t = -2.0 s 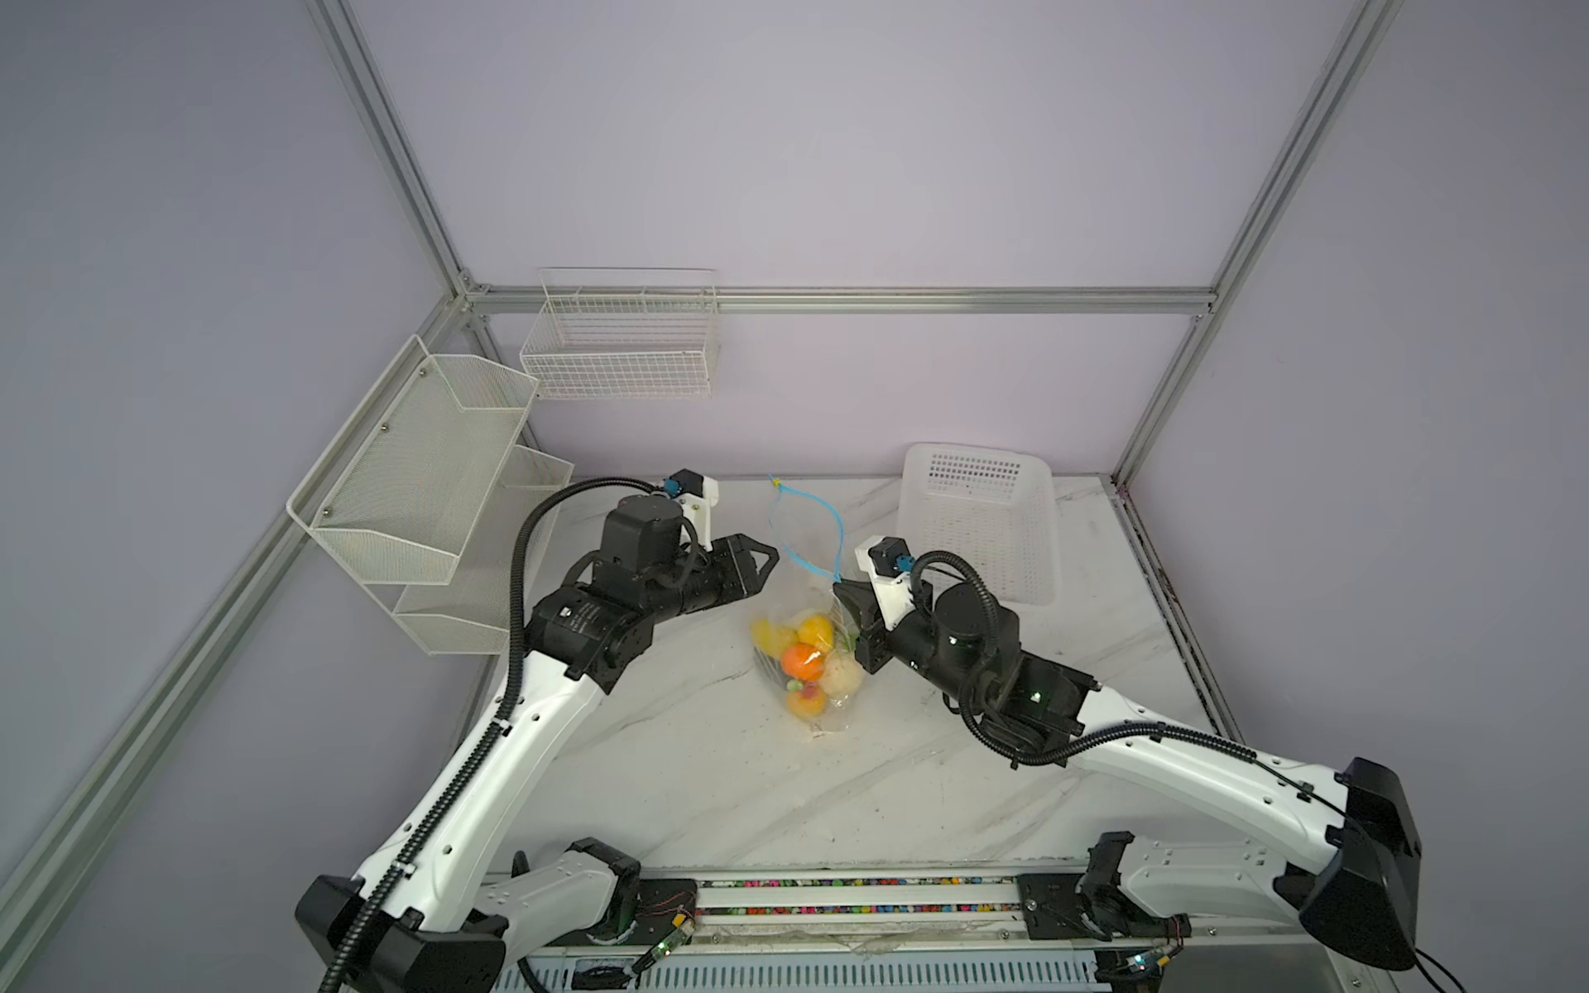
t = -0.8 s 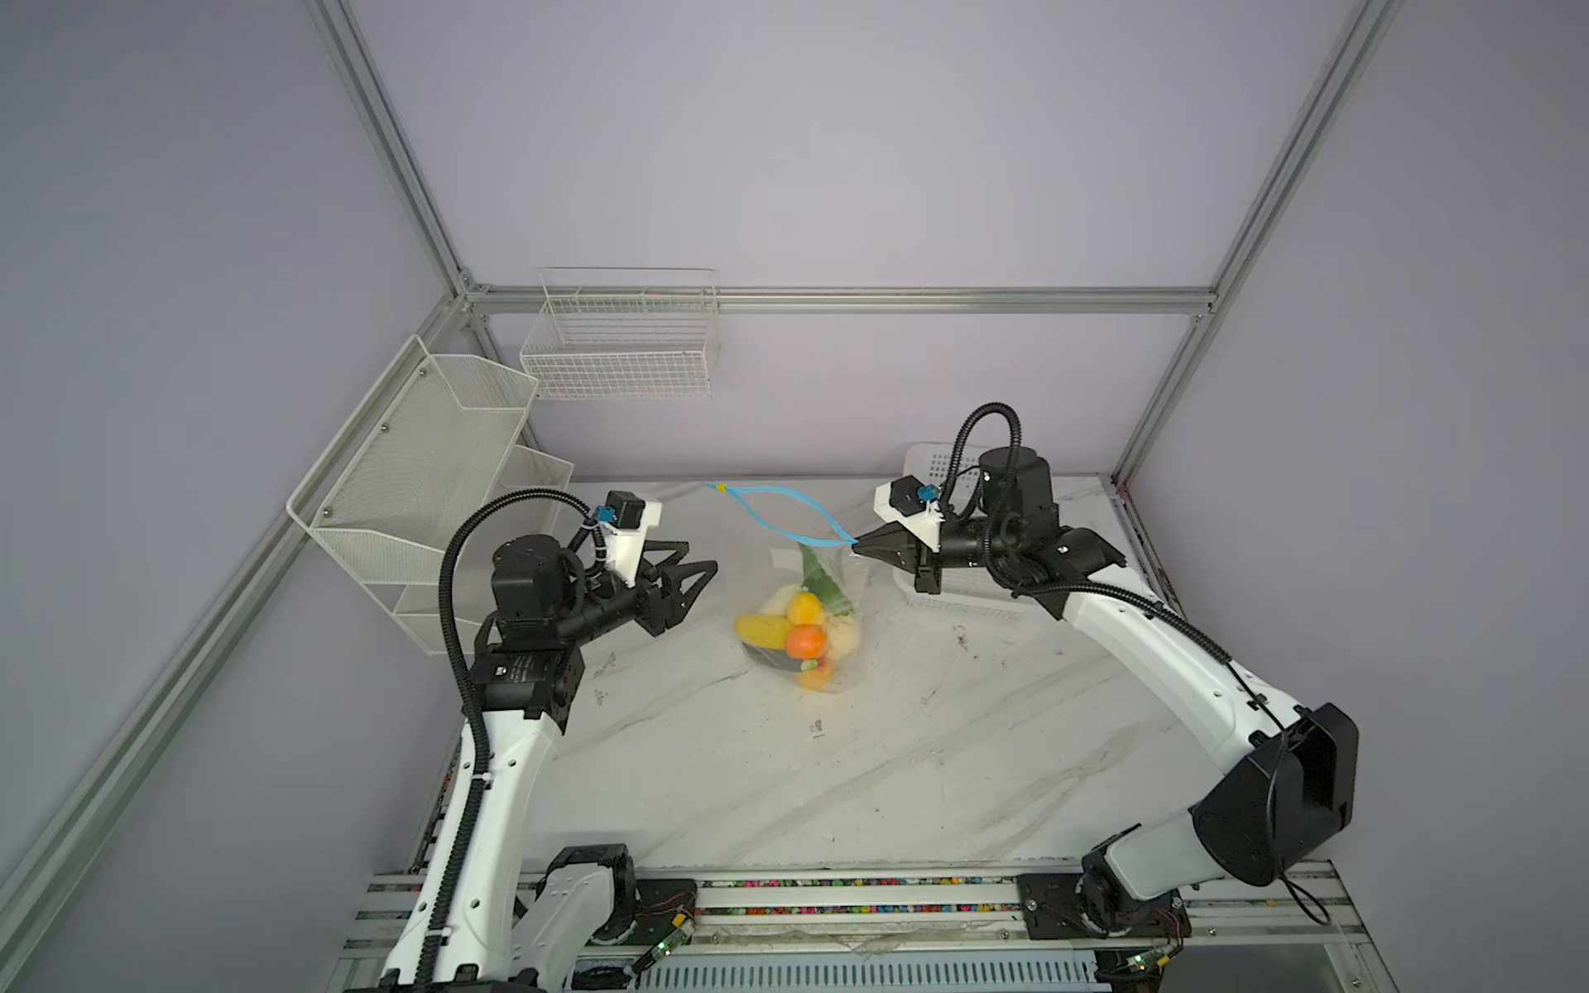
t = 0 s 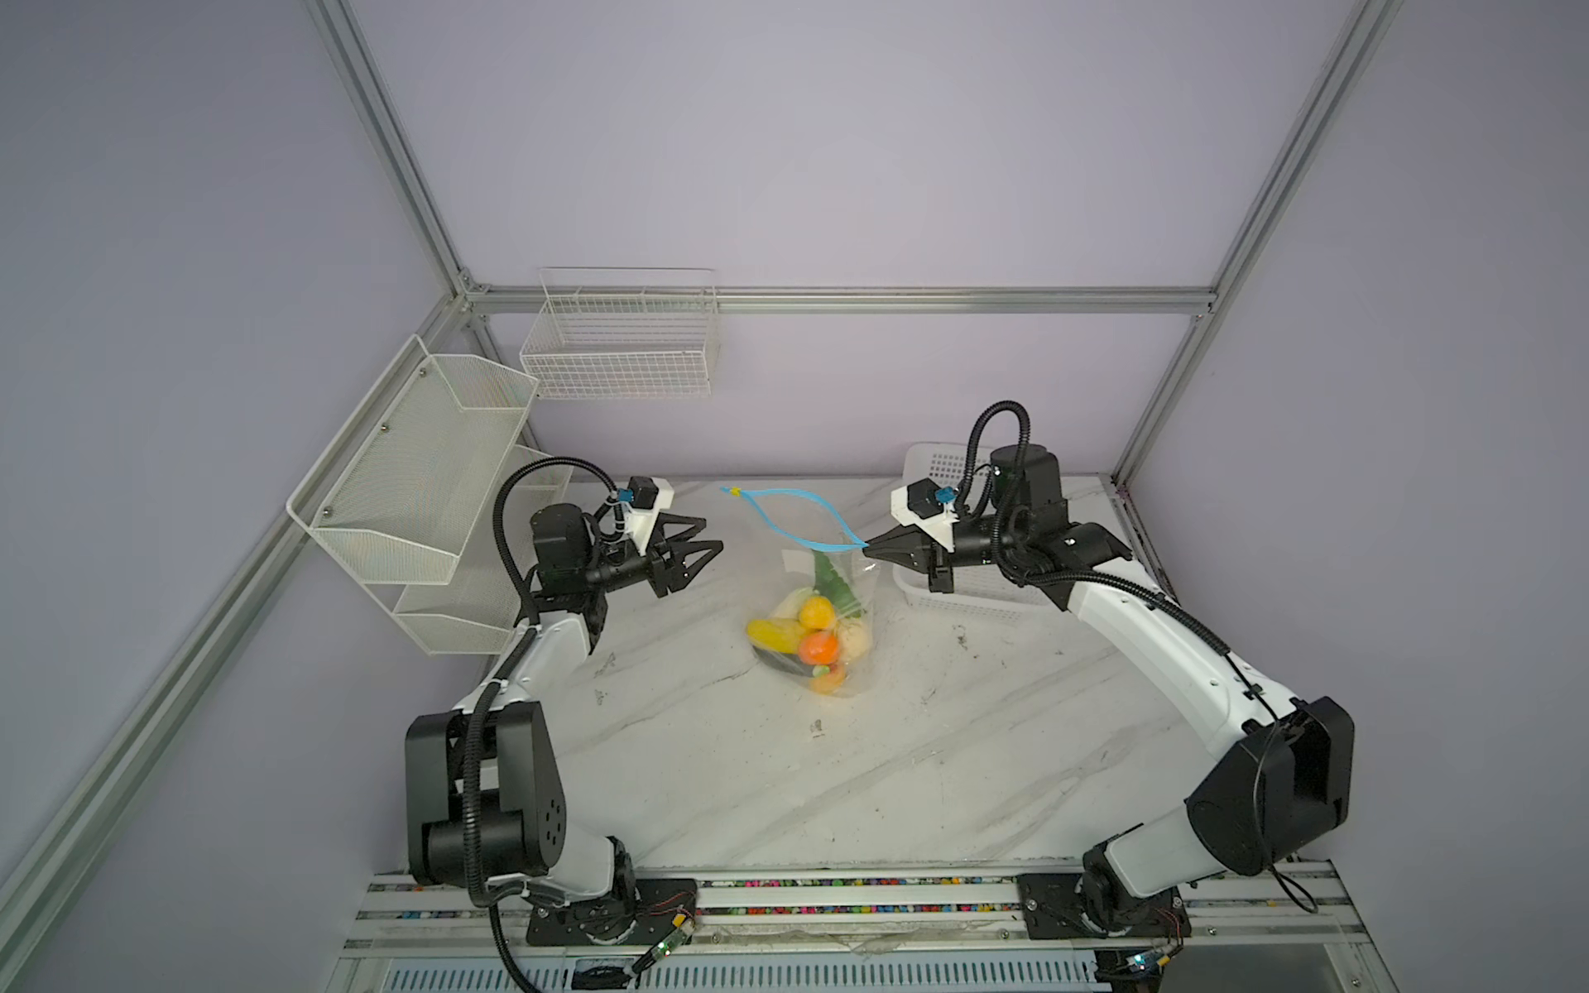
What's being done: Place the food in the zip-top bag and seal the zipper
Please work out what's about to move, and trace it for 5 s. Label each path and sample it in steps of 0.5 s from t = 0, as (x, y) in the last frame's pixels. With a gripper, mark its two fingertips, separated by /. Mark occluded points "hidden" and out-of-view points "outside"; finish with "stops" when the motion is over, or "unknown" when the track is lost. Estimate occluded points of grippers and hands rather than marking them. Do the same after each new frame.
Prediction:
clear zip-top bag with blue zipper and toy food: (807, 591) (810, 591) (812, 591) (813, 591) (799, 578) (785, 571) (822, 624) (810, 626) stops
robot's left gripper: (705, 523)/(721, 545) (718, 496)/(730, 516) (749, 475)/(756, 497) (756, 489)/(758, 494) (742, 486)/(742, 487) (724, 512)/(724, 513) (741, 582)/(741, 583) (754, 590)/(755, 591) stops
robot's right gripper: (866, 551)/(866, 549) (862, 559)/(862, 557) (862, 557)/(862, 555) (862, 556)/(862, 554) (864, 553)/(864, 552) (874, 531)/(874, 530) (885, 539)/(885, 537) (880, 565)/(886, 512) (782, 608)/(773, 543) (766, 599)/(761, 574) (769, 595)/(768, 592)

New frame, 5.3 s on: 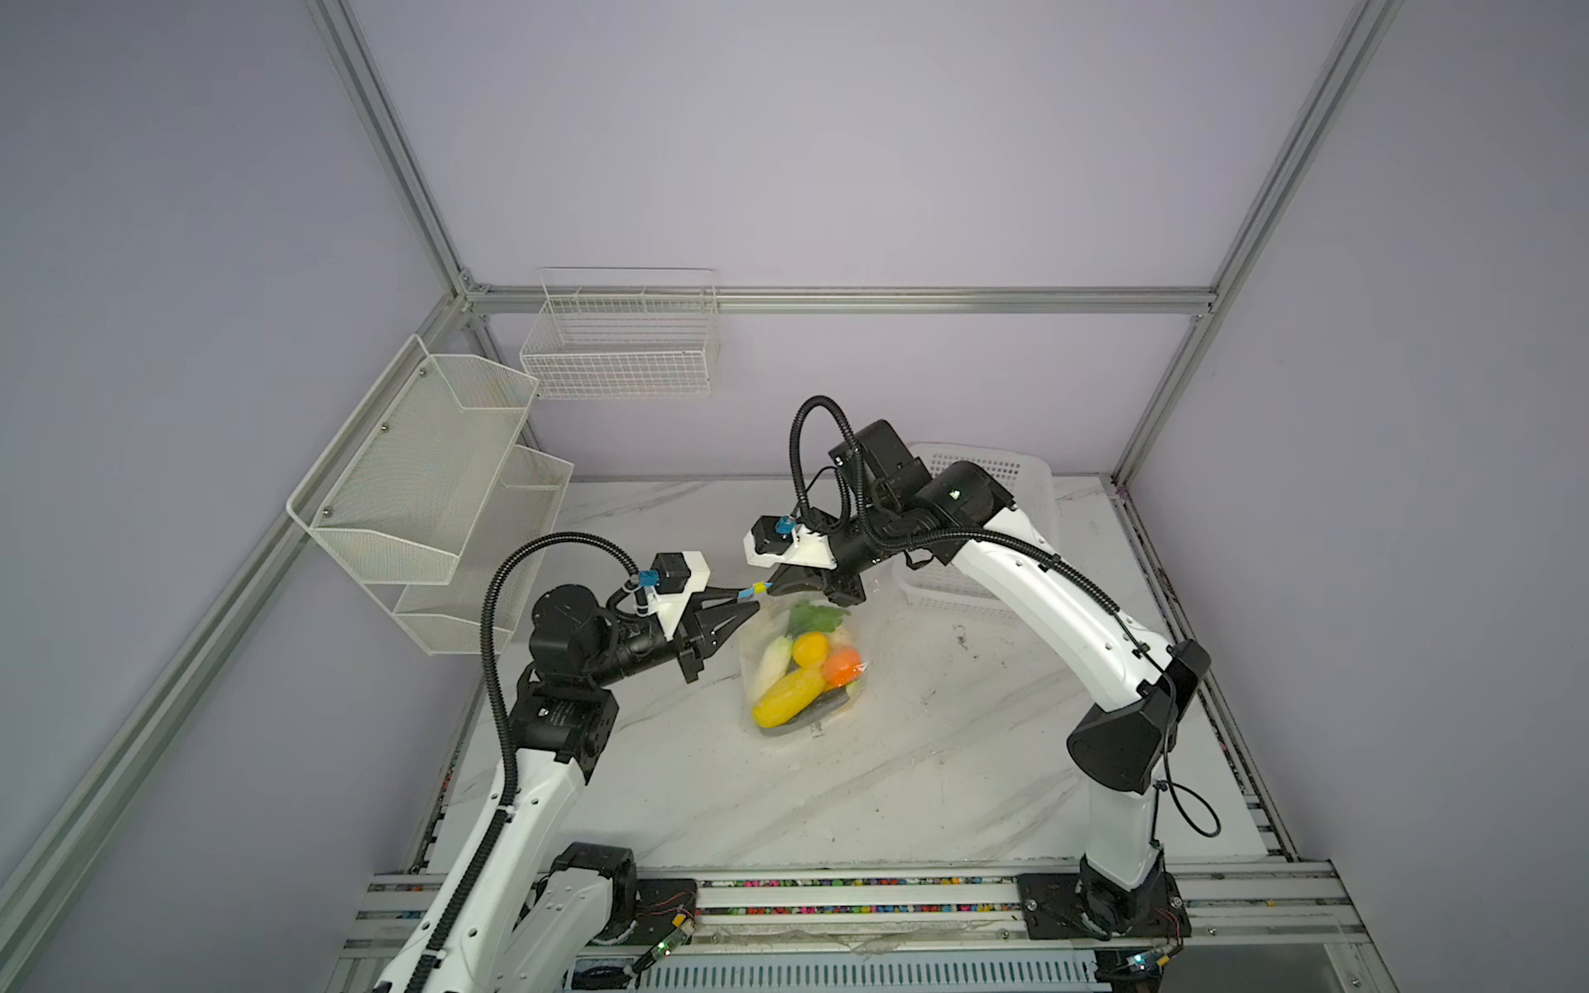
robot's left gripper: (752, 594)/(758, 605) (751, 595)/(755, 602) (752, 598)/(752, 599) (752, 598)/(752, 599) (752, 598)/(752, 599) (752, 597)/(752, 598) (748, 596)/(748, 597) (738, 590)/(739, 591) stops
robot's right gripper: (769, 594)/(769, 592) (770, 593)/(769, 591) (771, 603)/(767, 582) (768, 610)/(760, 581) (760, 608)/(754, 588) (756, 601)/(753, 589) (756, 598)/(754, 588) (756, 593)/(754, 585) (763, 585)/(761, 576) (776, 572)/(775, 563) (794, 563)/(794, 553)

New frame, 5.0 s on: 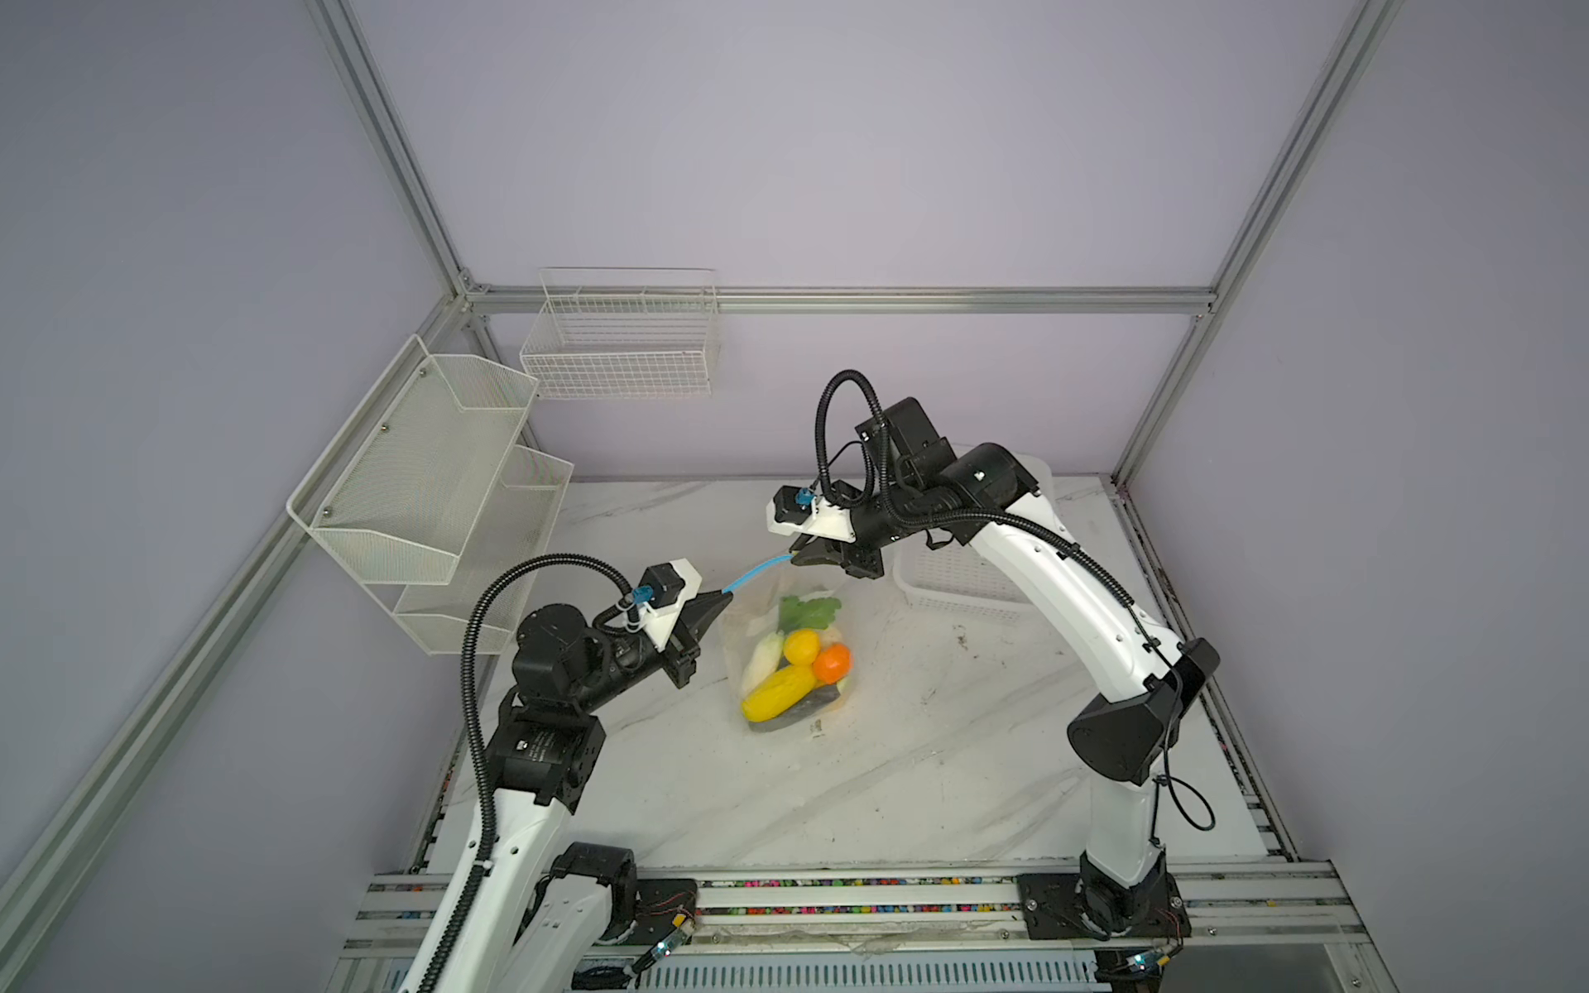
clear zip-top bag with blue zipper and toy food: (792, 636) (793, 634) (794, 633) (788, 631) (777, 627) (759, 624) (738, 619) (727, 616) (721, 616) (708, 610) (704, 608)
robot's left gripper: (729, 593)/(731, 595) (730, 564)/(751, 594) (742, 568)/(743, 570) (734, 569)/(735, 570) (713, 562)/(714, 563) (684, 551)/(686, 552) (656, 545)/(658, 545) (635, 541)/(637, 542) stops

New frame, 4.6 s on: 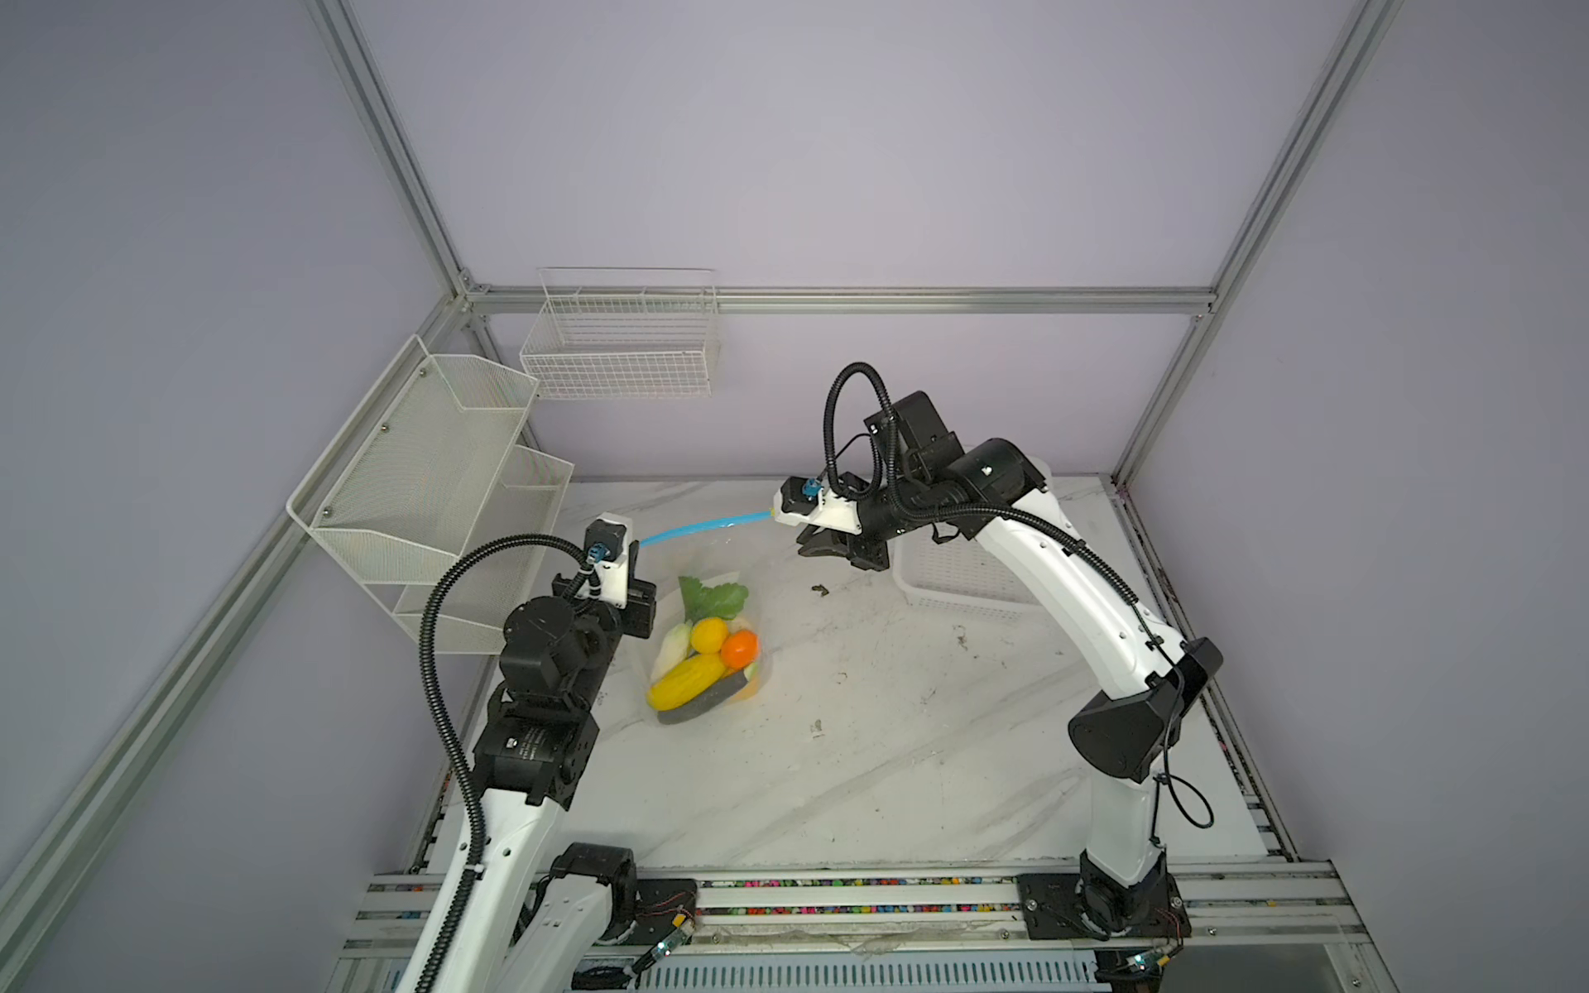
clear zip-top bag with blue zipper and toy food: (705, 608) (704, 608) (704, 608) (713, 610) (721, 612) (726, 620) (730, 626) stops
robot's left gripper: (634, 543)/(636, 544) (628, 544)/(630, 544) (627, 544)/(629, 544) (645, 542)/(646, 543) (675, 553)/(676, 554) (684, 564)/(686, 565) stops
robot's right gripper: (800, 555)/(799, 544) (803, 552)/(803, 541) (804, 551)/(804, 540) (804, 554)/(804, 538) (822, 549)/(822, 506) (815, 548)/(812, 516) (816, 553)/(813, 526) (815, 549)/(812, 518) (807, 559)/(801, 519) (809, 561)/(804, 535) (811, 554)/(808, 537)

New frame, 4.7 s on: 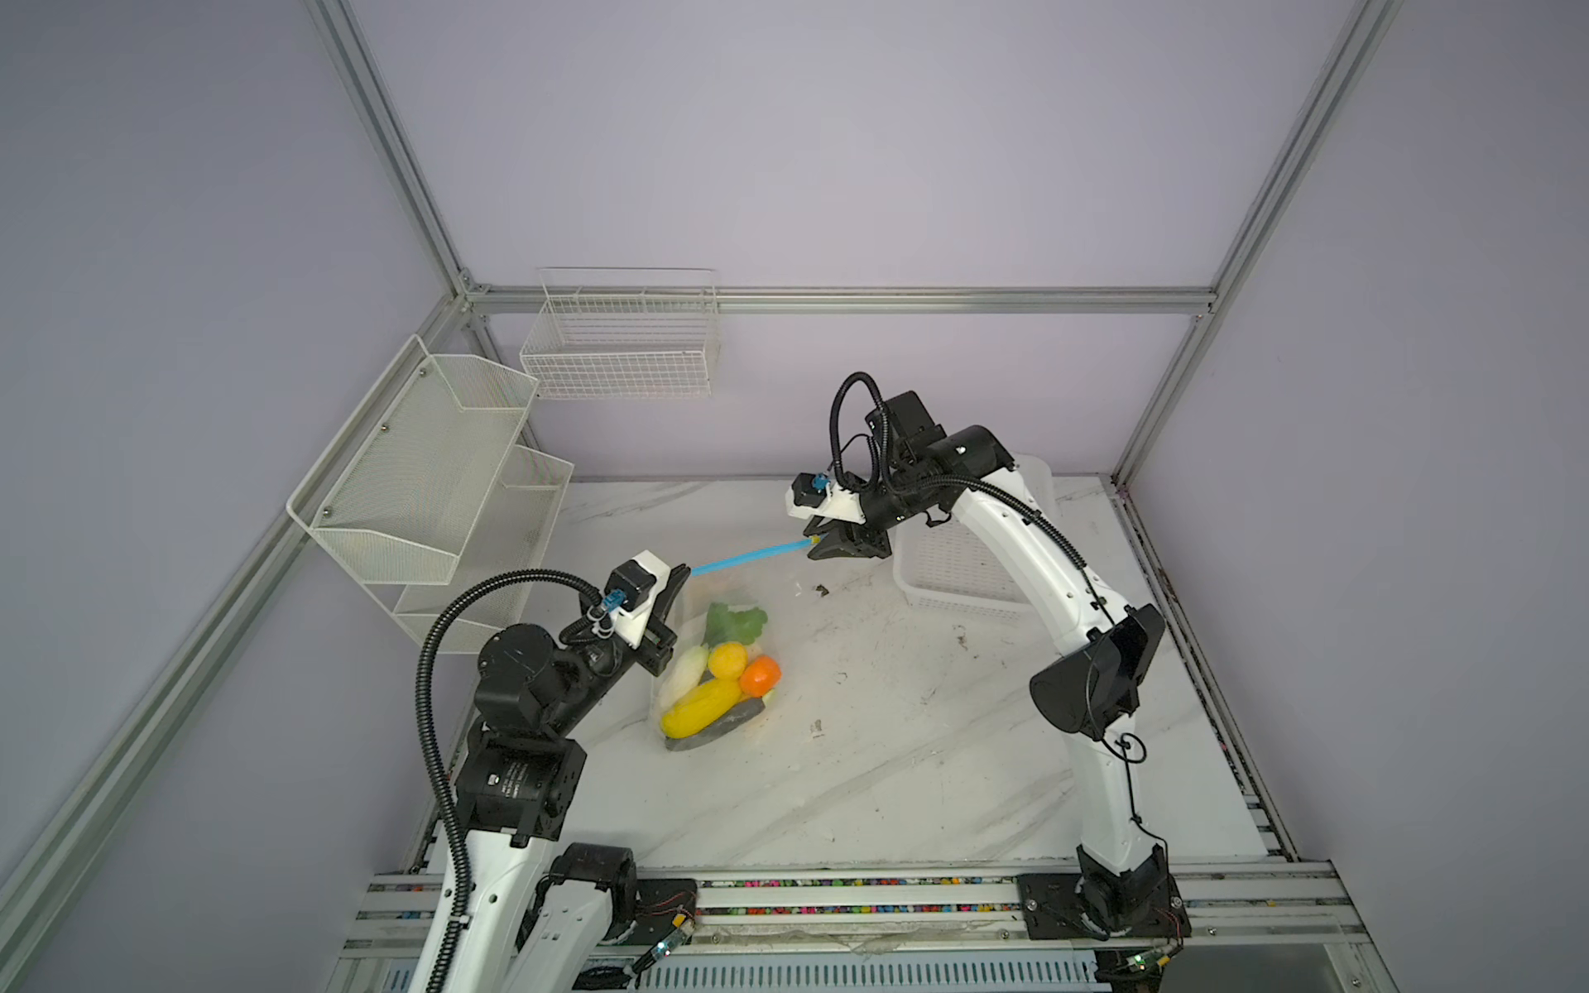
clear zip-top bag with blue zipper and toy food: (732, 636) (734, 636) (735, 635) (735, 633) (737, 631) (737, 640) (755, 673) (754, 668) (760, 651) (768, 636) (766, 635)
robot's left gripper: (686, 568)/(687, 569) (684, 567)/(685, 568) (681, 566)/(682, 567) (672, 565)/(673, 566) (670, 565)/(671, 565) (672, 573)/(674, 574) (680, 595)/(681, 596) (684, 564)/(685, 565) (696, 558)/(698, 559) (709, 542)/(710, 543) (666, 523)/(720, 536)
robot's right gripper: (809, 558)/(806, 537) (812, 554)/(810, 537) (814, 551)/(813, 544) (817, 548)/(816, 541) (824, 544)/(823, 537) (822, 554)/(822, 548) (820, 596)/(821, 589) (825, 571)/(827, 566) (827, 550)/(829, 546) (829, 543)/(831, 540) (818, 524)/(831, 504)

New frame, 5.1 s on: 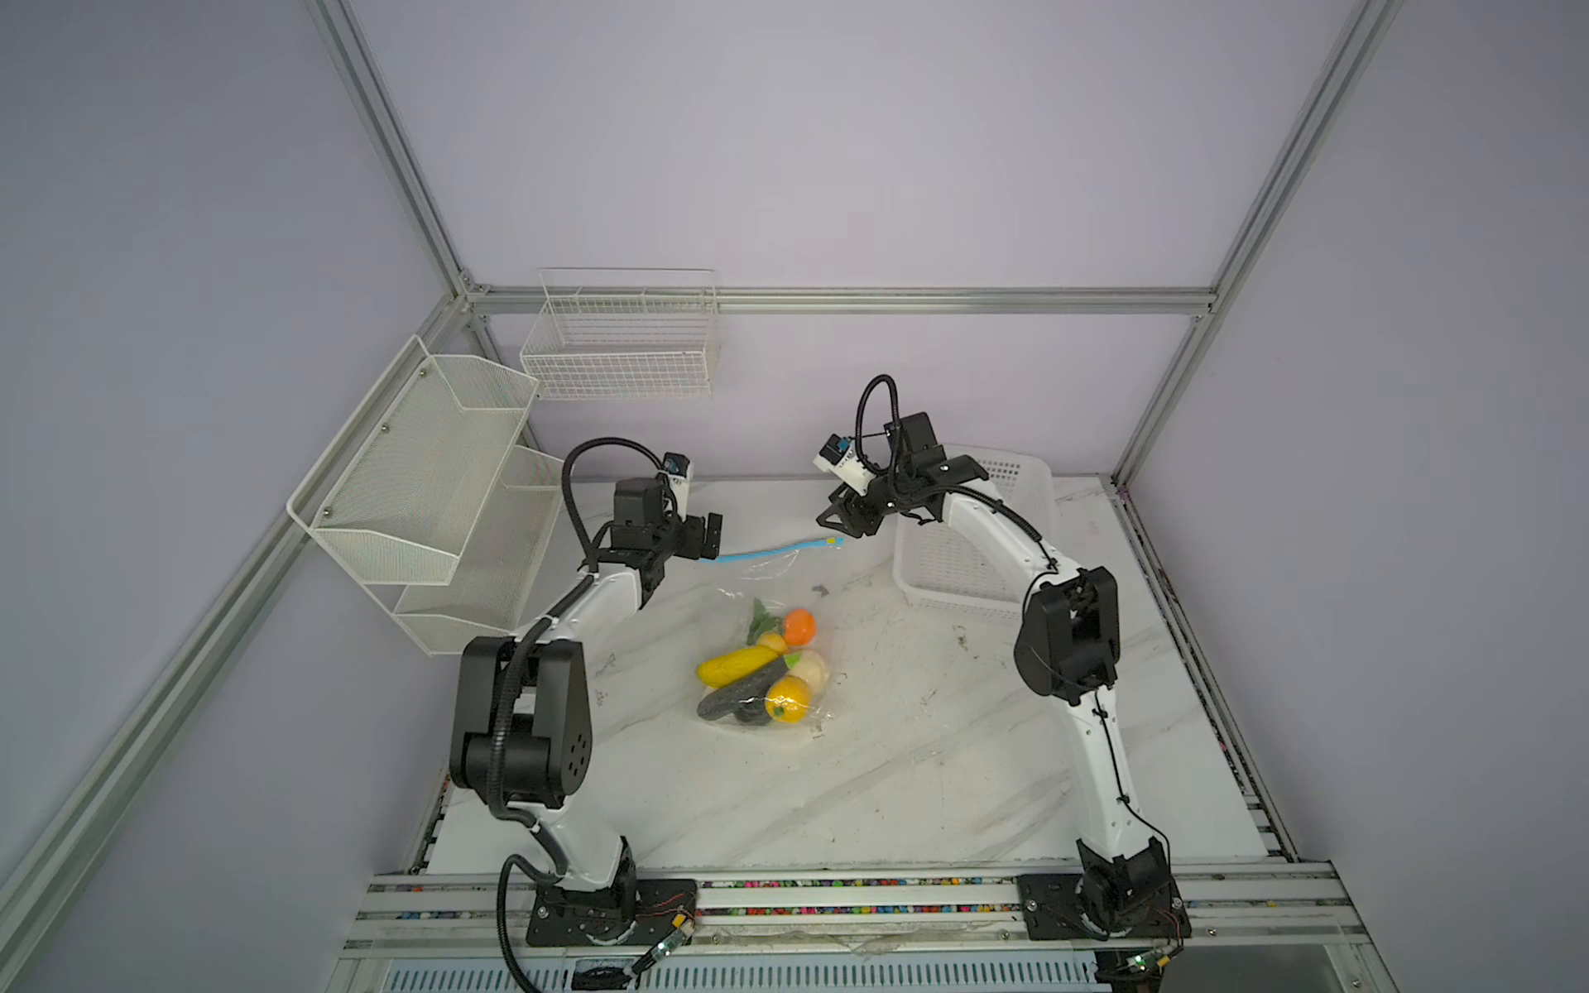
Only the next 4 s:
robot's left gripper: (664, 508)/(720, 520) (682, 551)/(741, 564) (641, 589)/(706, 591) (616, 593)/(679, 591) stops
robot's right gripper: (816, 522)/(828, 501) (806, 596)/(820, 566) (928, 573)/(970, 556) (1008, 556)/(1074, 564) (1009, 558)/(1072, 563) (1012, 562)/(1070, 569) (1019, 562)/(1079, 572) (1017, 560)/(1076, 568) (1012, 555)/(1070, 562)

